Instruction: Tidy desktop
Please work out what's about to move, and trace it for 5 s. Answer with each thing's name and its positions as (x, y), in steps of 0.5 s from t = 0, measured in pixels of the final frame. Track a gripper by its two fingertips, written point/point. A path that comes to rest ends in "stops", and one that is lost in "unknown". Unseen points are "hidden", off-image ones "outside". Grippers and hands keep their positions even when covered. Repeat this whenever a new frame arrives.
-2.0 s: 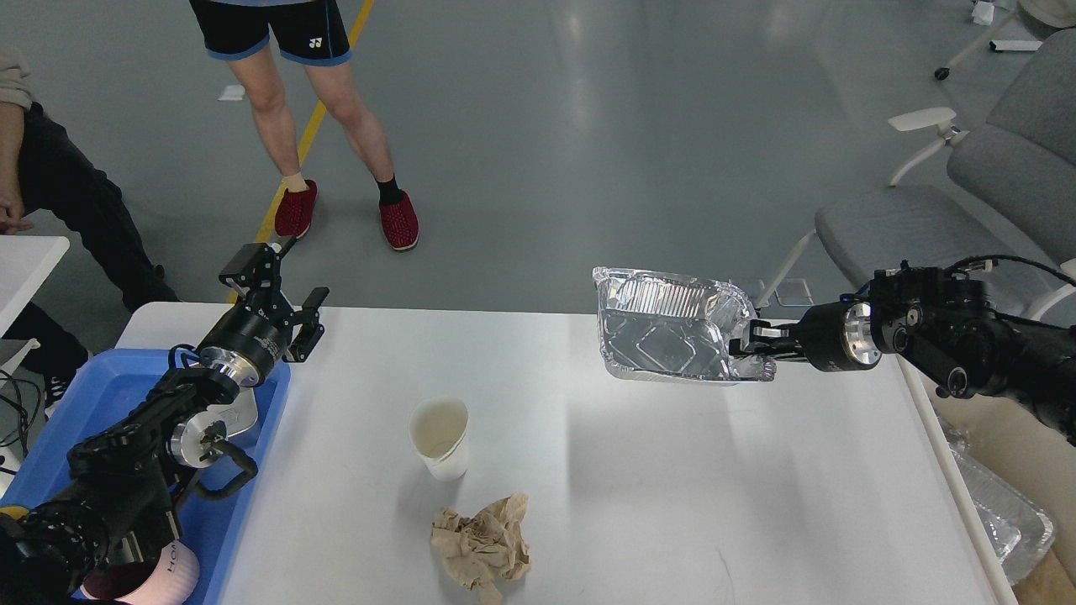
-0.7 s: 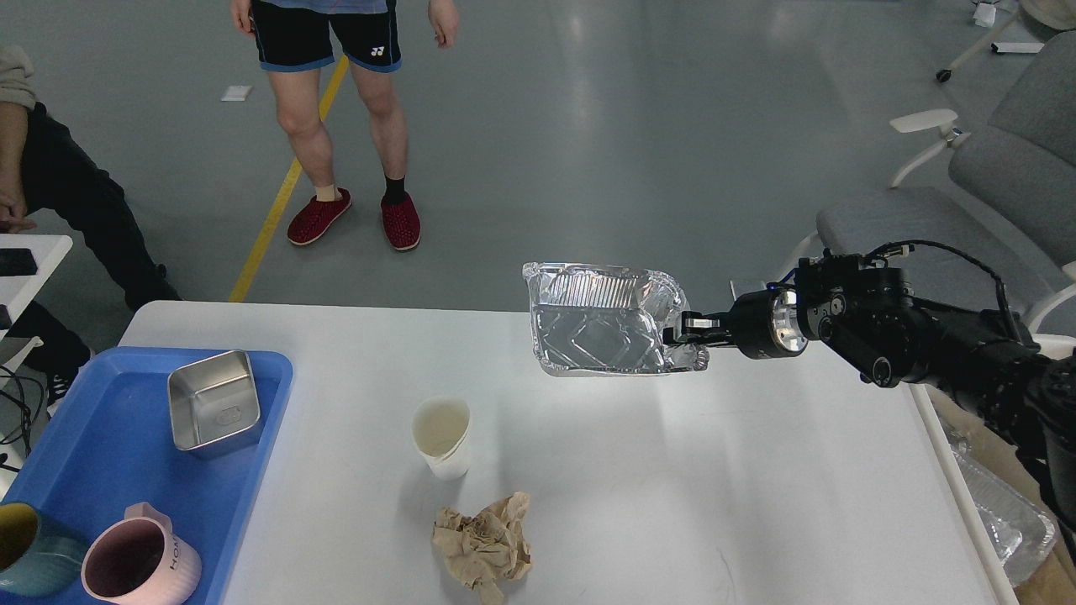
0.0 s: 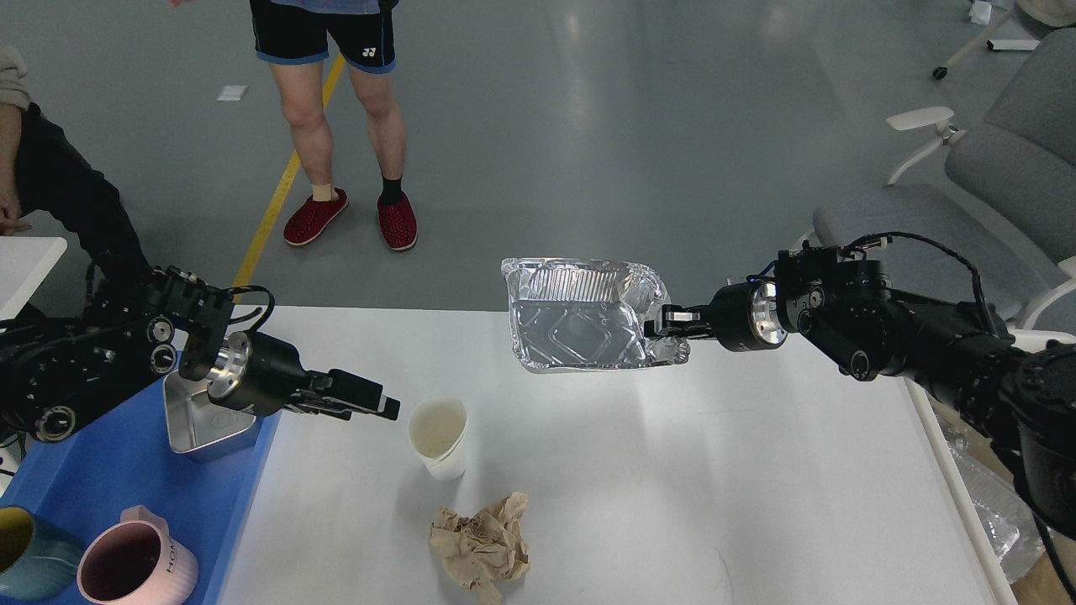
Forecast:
white paper cup: (441, 439) (444, 437) (440, 438) (436, 448) (435, 438) (361, 392) (241, 308) (282, 258) (339, 212) (422, 167) (529, 203)
robot's left gripper: (400, 407)/(356, 407) (436, 421)/(397, 421) (431, 435)/(413, 434) (418, 442)/(418, 441) (421, 429)/(421, 429) (342, 382)/(342, 382) (248, 293)/(248, 293) (157, 207)/(157, 207) (171, 185)/(171, 185) (407, 150)/(407, 150) (557, 198)/(557, 198)

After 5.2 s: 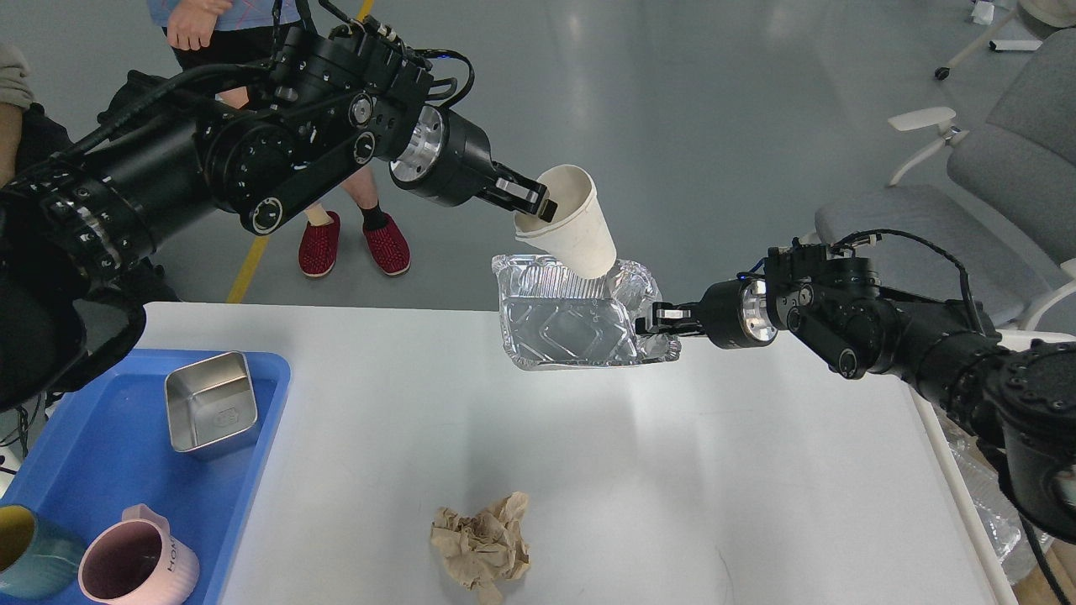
white paper cup: (568, 222) (555, 247) (617, 292) (630, 274) stops
robot's left gripper: (552, 207)/(552, 207) (553, 240)/(529, 232) (585, 240)/(536, 229) (587, 236)/(538, 225) (527, 193)/(480, 192) (229, 200)/(180, 205) (141, 136)/(91, 146) (410, 330)/(369, 322) (460, 504)/(423, 476) (489, 541)/(452, 513) (497, 560)/(487, 553)

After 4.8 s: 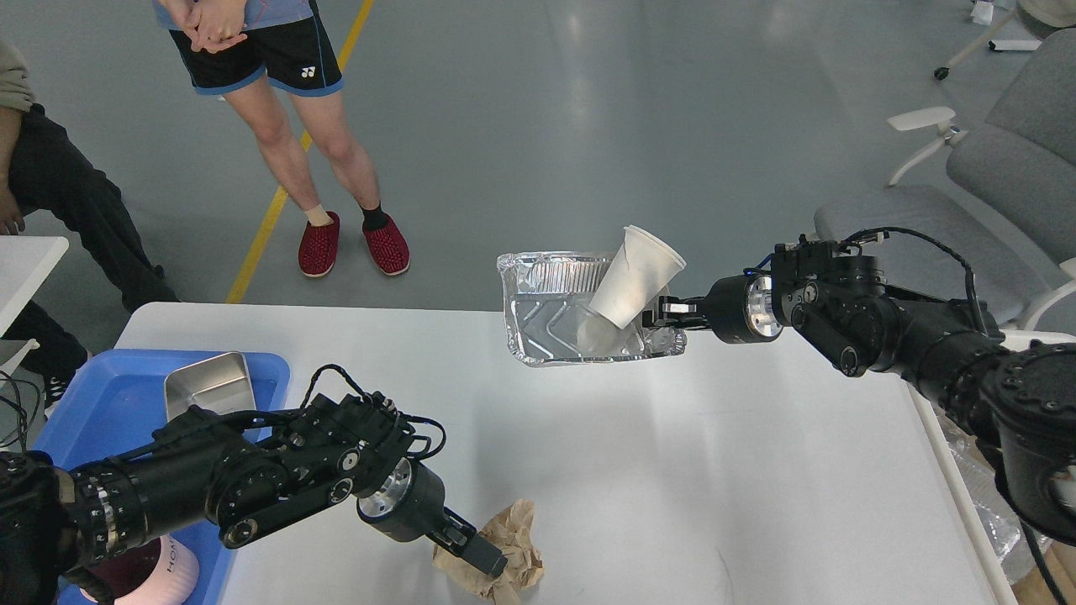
crumpled brown paper: (493, 553) (496, 559) (486, 526) (462, 451) (336, 340) (237, 233) (326, 233) (492, 254) (549, 287) (553, 313) (552, 321)
robot's left gripper: (501, 558)/(475, 539) (486, 556)/(486, 556) (485, 529)/(485, 529) (469, 454)/(469, 454) (319, 313)/(319, 313) (197, 193)/(197, 193) (307, 217)/(307, 217) (501, 224)/(501, 224) (557, 279)/(539, 268) (577, 275)/(529, 247) (544, 178)/(493, 178)

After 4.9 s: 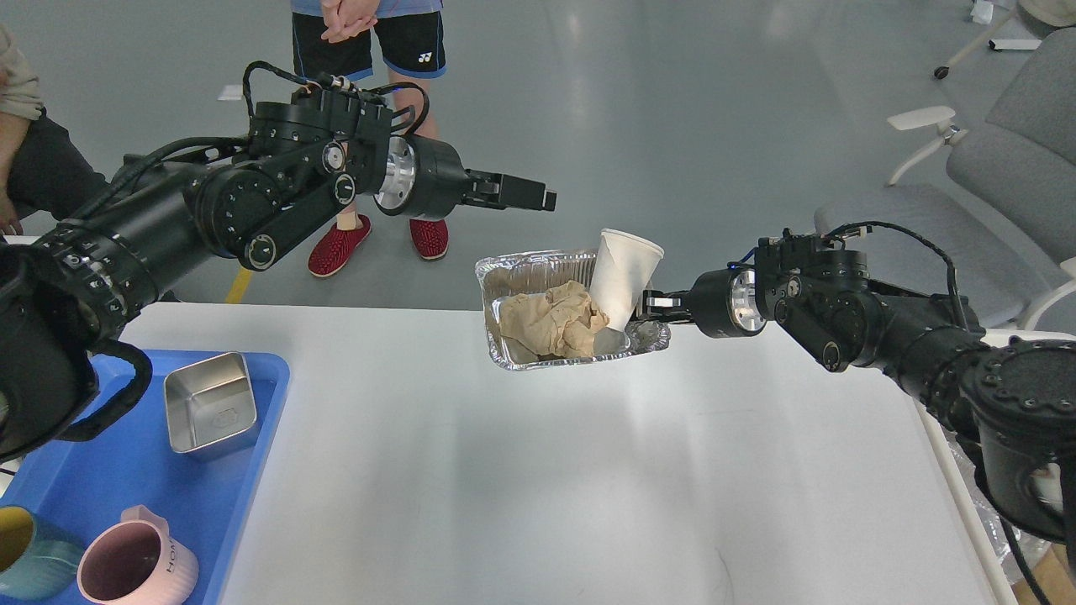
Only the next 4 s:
aluminium foil tray: (570, 309) (572, 311) (580, 318) (780, 311) (949, 355) (989, 465) (1000, 496) (1004, 508) hidden
white paper cup: (624, 279) (622, 281) (630, 287) (843, 299) (1019, 339) hidden hidden hidden hidden
crumpled brown paper: (551, 321) (553, 324) (561, 329) (756, 311) (921, 324) hidden hidden hidden hidden
robot's left gripper: (557, 203)/(505, 196) (380, 115)/(373, 168) (293, 171)/(323, 222) (267, 164)/(300, 216) (264, 163)/(298, 215) stops
robot's right gripper: (624, 313)/(624, 313) (626, 315)/(626, 315) (633, 323)/(633, 323) (772, 306)/(772, 306) (1035, 408)/(1035, 408) outside outside (1024, 302)/(999, 359) (840, 200)/(790, 246)

